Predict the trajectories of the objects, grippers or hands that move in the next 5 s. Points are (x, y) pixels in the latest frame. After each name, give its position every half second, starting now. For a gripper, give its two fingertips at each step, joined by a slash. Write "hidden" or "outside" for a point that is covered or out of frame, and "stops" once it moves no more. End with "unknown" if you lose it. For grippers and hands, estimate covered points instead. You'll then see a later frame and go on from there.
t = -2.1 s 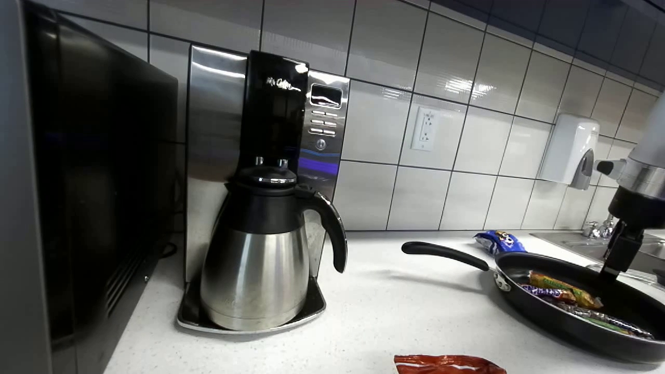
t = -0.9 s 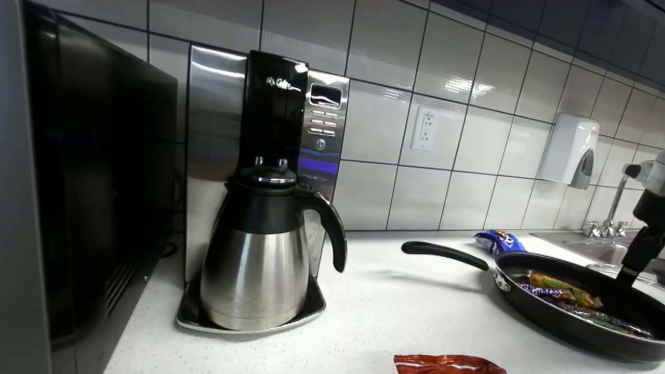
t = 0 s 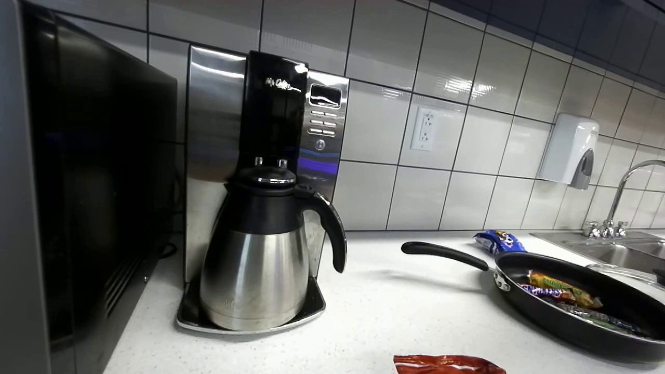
glass pan lid with black knob: (652, 292) (652, 292) (652, 292) (652, 292) (652, 292) (652, 292) (651, 290) (646, 279) (645, 259) (639, 243) (619, 239)
gripper: outside outside outside outside/(660, 275) outside/(655, 280) outside/(658, 282) outside/(657, 281) outside/(647, 266) outside/(646, 243) (664, 222)/(647, 226) (630, 218)/(616, 222)

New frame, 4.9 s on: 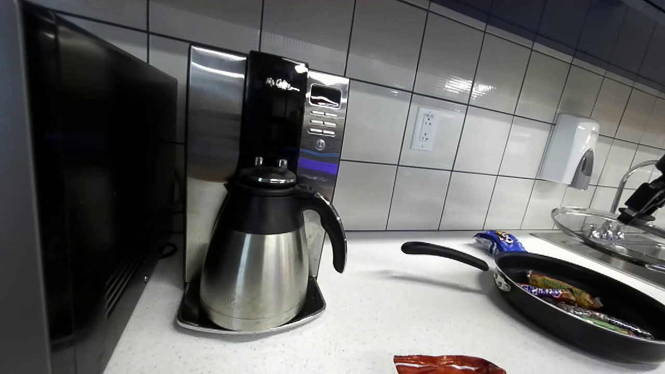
glass pan lid with black knob: (627, 238) (601, 246) (584, 265) (583, 279) (584, 289) (586, 290) (589, 292) (589, 292) (588, 291) (584, 290) (581, 290)
gripper: (640, 217)/(625, 222) (606, 218)/(595, 224) (591, 234)/(588, 244) (582, 252)/(580, 264) (580, 256)/(578, 267) (585, 257)/(583, 268) (590, 259)/(587, 270) (589, 258)/(586, 269) (589, 258)/(586, 270) (581, 256)/(580, 268) (578, 256)/(577, 268)

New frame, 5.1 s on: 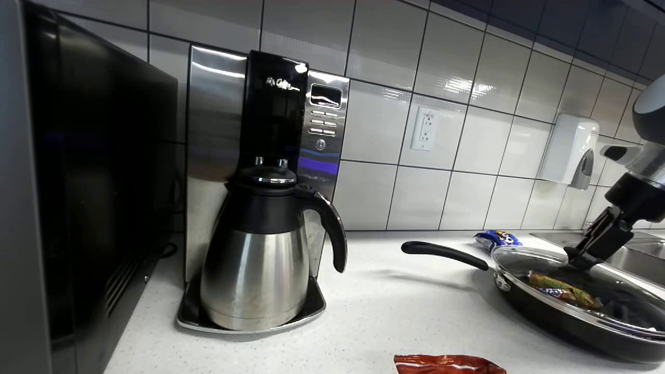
gripper: (578, 256)/(577, 268) (581, 257)/(580, 268) (587, 259)/(586, 270) (591, 241)/(588, 258) (590, 238)/(588, 255) (592, 240)/(592, 258) (611, 249)/(613, 267) (637, 264)/(629, 281) (640, 269)/(628, 284) (644, 272)/(631, 287) (650, 281)/(633, 292)

